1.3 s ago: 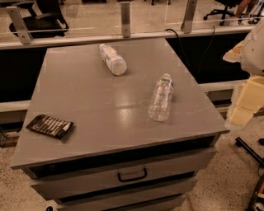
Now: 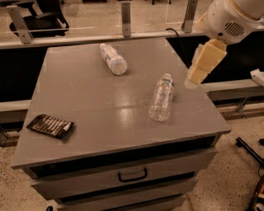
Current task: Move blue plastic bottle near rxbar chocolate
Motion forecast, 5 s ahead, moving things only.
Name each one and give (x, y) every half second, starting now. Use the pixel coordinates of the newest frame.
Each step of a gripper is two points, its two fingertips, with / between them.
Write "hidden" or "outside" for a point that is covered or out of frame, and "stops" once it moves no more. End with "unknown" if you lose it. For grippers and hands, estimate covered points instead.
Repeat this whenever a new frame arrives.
plastic bottle with blue and white label: (113, 60) (113, 60) (113, 60) (113, 60) (113, 60) (113, 60) (113, 60) (113, 60) (113, 60) (109, 60) (106, 59)
robot gripper: (190, 86)/(189, 75) (157, 67)/(158, 58) (140, 60)/(141, 52) (129, 60)/(132, 52) (119, 58)/(122, 50) (107, 58)/(111, 50) (96, 60)/(102, 52) (92, 64)/(101, 54) (93, 68)/(106, 58) (98, 68)/(109, 59) (100, 67)/(108, 59)

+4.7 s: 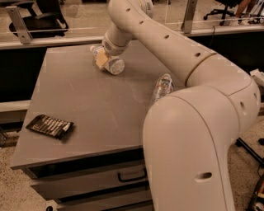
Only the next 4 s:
plastic bottle with blue and white label: (108, 61) (106, 59) (107, 57) (96, 64) (86, 73) (76, 82) (66, 91) (68, 99) (70, 108)
robot gripper: (100, 68)/(110, 59) (101, 67)/(109, 59) (104, 65)/(110, 57) (96, 73)/(101, 64) (89, 83)/(93, 72) (81, 93)/(85, 82) (73, 103)/(77, 91) (73, 114)/(78, 97) (73, 126)/(78, 103)

